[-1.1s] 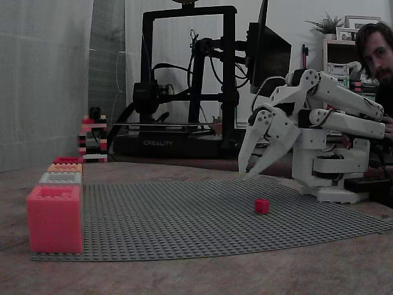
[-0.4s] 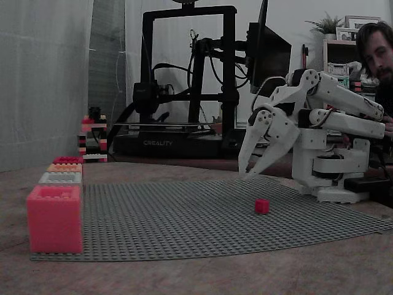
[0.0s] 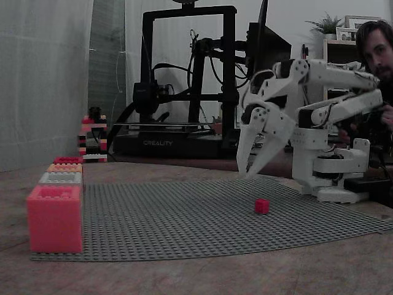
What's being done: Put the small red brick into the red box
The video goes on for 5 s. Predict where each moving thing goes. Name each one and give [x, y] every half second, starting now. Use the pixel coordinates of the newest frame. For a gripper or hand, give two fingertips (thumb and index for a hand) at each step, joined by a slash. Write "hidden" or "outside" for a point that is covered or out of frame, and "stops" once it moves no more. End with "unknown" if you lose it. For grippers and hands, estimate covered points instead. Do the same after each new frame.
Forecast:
small red brick: [262, 206] [262, 206] [262, 206] [262, 206] [262, 207] [248, 203] [180, 182] [106, 153] [83, 144] [80, 146] hidden
human hand on the right: [383, 108]/[382, 117] [381, 98]/[379, 108] [379, 96]/[377, 105] [378, 96]/[377, 104] [378, 95]/[376, 103] [376, 94]/[375, 102] [370, 92]/[369, 101] [358, 90]/[357, 98] [352, 90]/[352, 98] [352, 90]/[351, 98] [356, 89]/[356, 97]
human hand on the left: [345, 132]/[349, 141] [346, 134]/[351, 142] [347, 135]/[351, 143] [347, 136]/[351, 143] [346, 138]/[350, 145] [345, 140]/[349, 146] outside outside outside outside outside
gripper: [244, 178]/[244, 178] [255, 187]/[254, 186] [262, 197]/[253, 196] [266, 201]/[252, 201] [264, 207]/[254, 207] [261, 210]/[258, 210] [179, 184]/[175, 183] [103, 155]/[101, 152] [83, 147]/[81, 144] [80, 150]/[77, 145] [79, 149]/[76, 144]

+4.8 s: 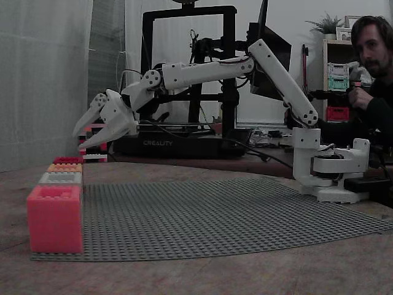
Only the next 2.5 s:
human hand on the right: [351, 90]/[351, 98] [363, 87]/[363, 95] [379, 103]/[383, 110] [383, 119]/[386, 125] [384, 120]/[388, 127] outside
human hand on the left: outside outside [348, 124]/[350, 136] [345, 129]/[348, 141] [345, 138]/[349, 146] outside
gripper: [78, 148]/[74, 141] [96, 134]/[96, 134] [186, 156]/[186, 156] [229, 173]/[229, 173] [239, 174]/[239, 174] [241, 175]/[241, 175]

